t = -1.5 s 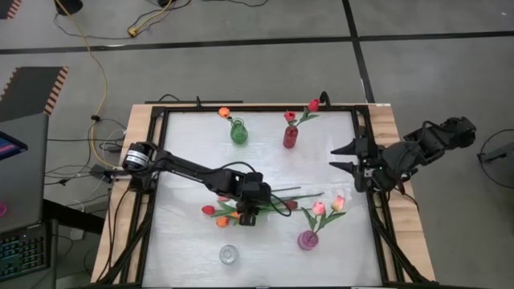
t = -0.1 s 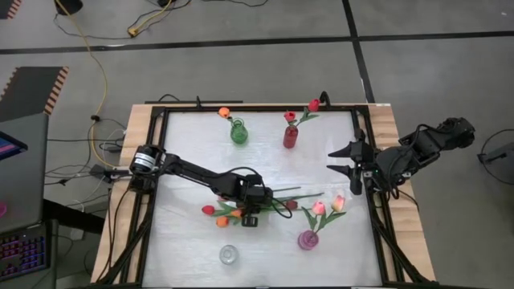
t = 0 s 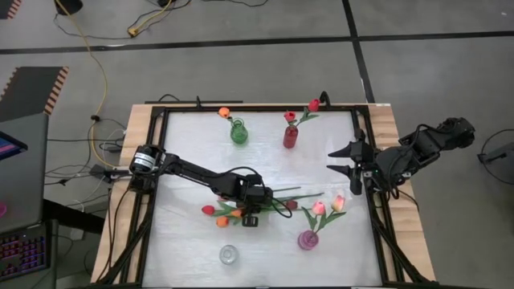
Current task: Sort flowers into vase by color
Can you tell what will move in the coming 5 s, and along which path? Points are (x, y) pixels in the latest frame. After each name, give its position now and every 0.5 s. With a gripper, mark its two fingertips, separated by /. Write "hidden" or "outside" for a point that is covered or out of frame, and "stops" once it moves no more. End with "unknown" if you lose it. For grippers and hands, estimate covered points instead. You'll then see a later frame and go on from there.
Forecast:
dark purple tulip: (260, 206) (262, 199) (263, 191) (264, 184) (255, 177) (239, 188) (234, 209) (235, 220) (237, 228) (238, 241) (242, 247)
robot's left gripper: (261, 203)/(260, 206) (261, 204)/(261, 204) (265, 197)/(265, 197) (266, 181)/(266, 181) (253, 172)/(253, 172) (233, 188)/(233, 188) (232, 211)/(232, 211) (233, 225)/(233, 225) (236, 228)/(236, 228) (236, 240)/(236, 240) (237, 241)/(232, 249)

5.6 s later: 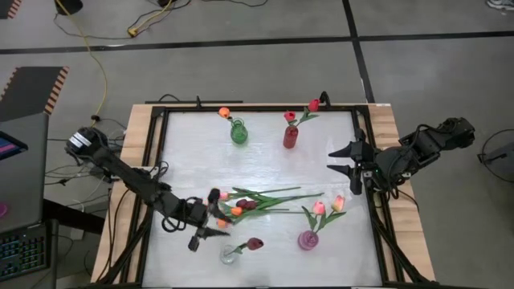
pink tulip: (255, 193) (255, 193) (255, 193) (255, 193) (255, 193) (254, 192) (253, 190) (259, 188) (272, 177) (280, 164) (284, 160)
robot's left gripper: (234, 224)/(231, 234) (228, 185)/(229, 192) (233, 183)/(233, 189) (236, 188)/(236, 194) (234, 189)/(234, 196) (232, 190)/(232, 196) (232, 192)/(232, 194) (235, 190)/(235, 191) (247, 179)/(247, 179) (258, 165)/(258, 165) (261, 166)/(261, 166)
robot's right gripper: (327, 166)/(329, 155) (327, 166)/(329, 155) (327, 166)/(329, 155) (327, 166)/(329, 155) (327, 166)/(329, 155) (327, 166)/(329, 155) (326, 167)/(328, 156) (325, 167)/(327, 157) (325, 164)/(327, 153) (325, 159)/(327, 148) (314, 159)/(315, 150)

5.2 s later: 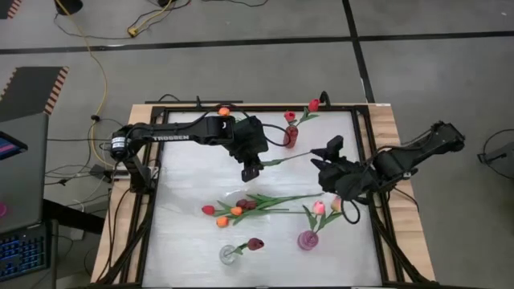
pink tulip: (286, 159) (296, 155) (304, 150) (306, 145) (306, 145) (305, 145) (307, 146) (308, 149) (314, 151) (325, 151) (342, 152)
robot's left gripper: (262, 168)/(262, 168) (273, 171)/(273, 171) (285, 166)/(285, 167) (287, 165)/(287, 165) (287, 165)/(287, 165) (287, 165)/(287, 165) (287, 164)/(287, 164) (287, 164)/(287, 167) (287, 160)/(285, 167) (273, 158)/(272, 165) (259, 164)/(258, 171)
robot's right gripper: (312, 159)/(312, 150) (310, 158)/(310, 149) (307, 158)/(306, 150) (307, 158)/(306, 150) (304, 158)/(304, 150) (301, 149)/(300, 142) (300, 147)/(300, 144) (300, 148)/(300, 146) (301, 152)/(301, 150) (316, 147)/(317, 144) (335, 147)/(336, 144)

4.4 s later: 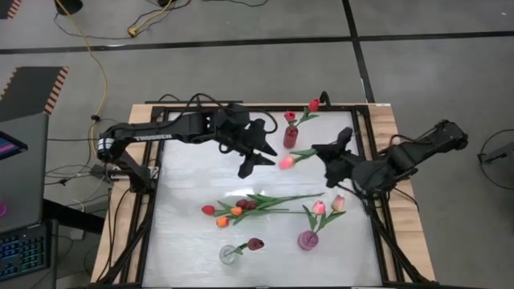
pink tulip: (321, 151) (339, 151) (348, 154) (351, 144) (348, 163) (351, 185) (351, 205) (340, 219) (336, 227) (332, 235) (327, 240)
robot's left gripper: (276, 155)/(274, 163) (262, 162)/(261, 170) (242, 159)/(242, 167) (235, 162)/(235, 169) (235, 165)/(235, 172) (234, 169)/(234, 176) stops
robot's right gripper: (312, 148)/(312, 146) (332, 147)/(333, 145) (341, 148)/(342, 146) (345, 144)/(347, 142) (342, 162)/(343, 160) (346, 186)/(346, 183) (345, 207)/(346, 204) (335, 221)/(336, 218) (325, 231)/(325, 228) (321, 237)/(321, 234) (317, 237)/(316, 233)

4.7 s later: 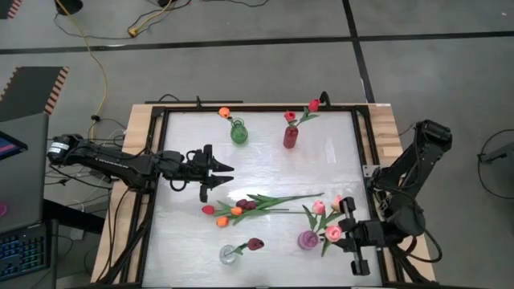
pink tulip: (330, 238) (325, 241) (320, 243) (315, 244) (310, 239) (306, 235) stops
robot's right gripper: (321, 237)/(321, 234) (313, 241)/(313, 238) (313, 244)/(312, 240) (311, 242)/(311, 239) (305, 236)/(305, 233) (303, 233)/(303, 230) (303, 233)/(303, 230) (306, 234)/(306, 231) (309, 231)/(309, 228) (309, 232)/(309, 229) (311, 237)/(311, 224)

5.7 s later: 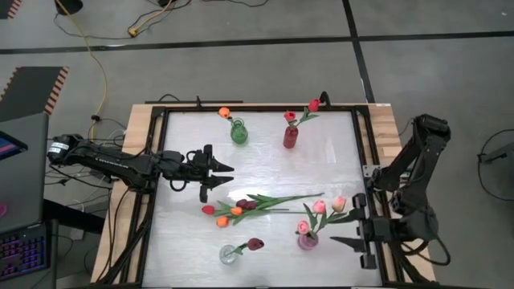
robot's left gripper: (234, 171)/(234, 178) (234, 171)/(234, 178) (234, 171)/(234, 178) (234, 169)/(234, 176) (234, 169)/(234, 176) (234, 170)/(234, 177) (234, 170)/(234, 177) (240, 180)/(240, 187) (236, 198)/(235, 204) (219, 206)/(219, 213) (218, 207)/(218, 214)
robot's right gripper: (331, 236)/(330, 221) (341, 209)/(340, 194) (337, 173)/(339, 160) (330, 160)/(332, 149) (330, 141)/(334, 130) (334, 142)/(338, 134) (334, 143)/(339, 135) (327, 151)/(331, 142) (324, 154)/(328, 145) (322, 159)/(326, 150) (321, 159)/(325, 150)

